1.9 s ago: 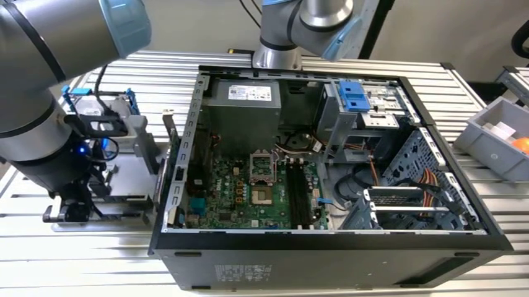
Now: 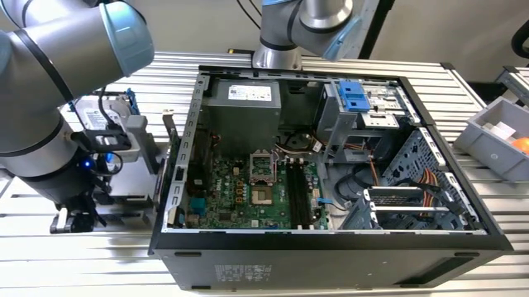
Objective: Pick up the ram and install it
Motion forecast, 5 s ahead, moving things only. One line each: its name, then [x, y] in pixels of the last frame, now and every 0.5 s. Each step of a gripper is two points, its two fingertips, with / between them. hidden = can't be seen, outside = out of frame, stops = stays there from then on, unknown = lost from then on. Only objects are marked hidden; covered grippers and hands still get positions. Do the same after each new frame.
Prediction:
gripper: [106, 189]/[91, 237] [107, 190]/[92, 238] [107, 191]/[93, 238] [108, 191]/[93, 239] [108, 191]/[93, 239] [104, 217]/[104, 217] stops

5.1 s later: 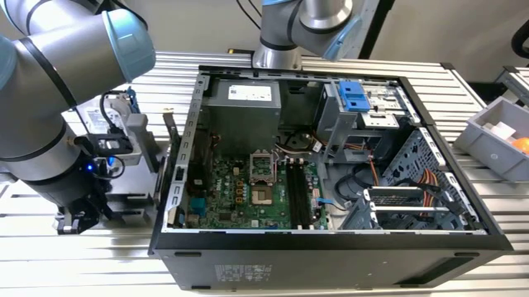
RAM stick: [101, 214] [100, 213] [97, 211] [94, 209] [92, 206] [90, 204] [89, 203] [89, 203] [89, 202] [85, 197] [81, 192]
gripper: [104, 217]/[104, 217] [103, 216]/[103, 216] [101, 213]/[101, 213] [100, 211]/[100, 211] [98, 208]/[98, 208] [96, 206]/[96, 206] [96, 206]/[96, 206] [96, 206]/[96, 206] [96, 206]/[96, 206] [94, 203]/[94, 203] [89, 196]/[89, 196]

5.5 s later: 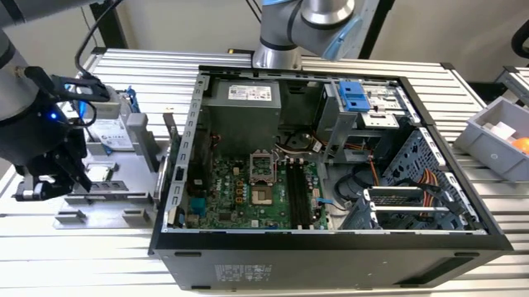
RAM stick: [78, 186] [71, 177] [63, 168] [56, 158] [49, 149] [43, 140] [50, 137] [66, 137] [82, 137] [97, 138] [113, 138]
gripper: [83, 188]/[83, 188] [76, 179]/[76, 179] [69, 170]/[69, 170] [62, 161]/[62, 161] [54, 150]/[54, 150] [45, 139]/[45, 139] [44, 138]/[44, 138] [60, 138]/[60, 138] [78, 139]/[78, 139] [101, 139]/[101, 139] [120, 139]/[120, 139]

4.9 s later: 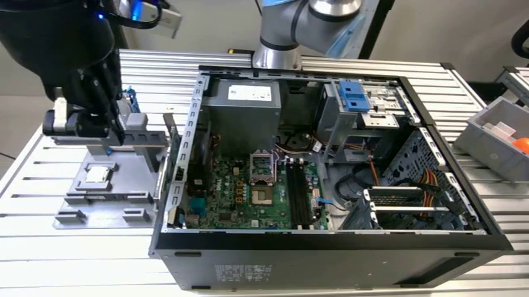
RAM stick: [110, 138] [128, 138] [147, 138] [167, 138] [185, 139] [203, 139] [220, 139] [238, 139] [256, 139] [276, 139] [296, 139]
gripper: [116, 139]/[116, 139] [135, 139]/[135, 139] [153, 140]/[153, 140] [172, 140]/[172, 140] [190, 140]/[190, 140] [208, 140]/[208, 140] [227, 140]/[227, 140] [245, 141]/[245, 141] [263, 141]/[263, 141] [280, 141]/[280, 141] [297, 141]/[297, 141]

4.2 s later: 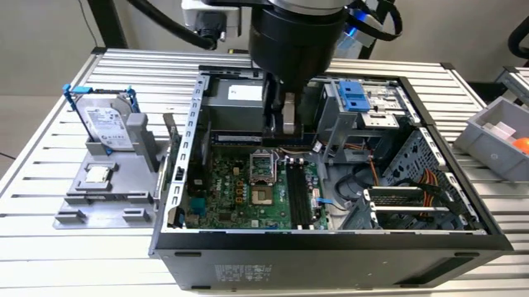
RAM stick: [264, 139] [284, 139] [304, 139] [325, 139] [337, 136] [345, 132] [349, 125] [348, 123] stops
gripper: [270, 141]/[270, 141] [287, 141]/[287, 141] [304, 141]/[304, 141] [321, 141]/[321, 141] [337, 139]/[337, 139] [349, 135]/[349, 135] [349, 129]/[349, 129] [347, 125]/[347, 125] stops

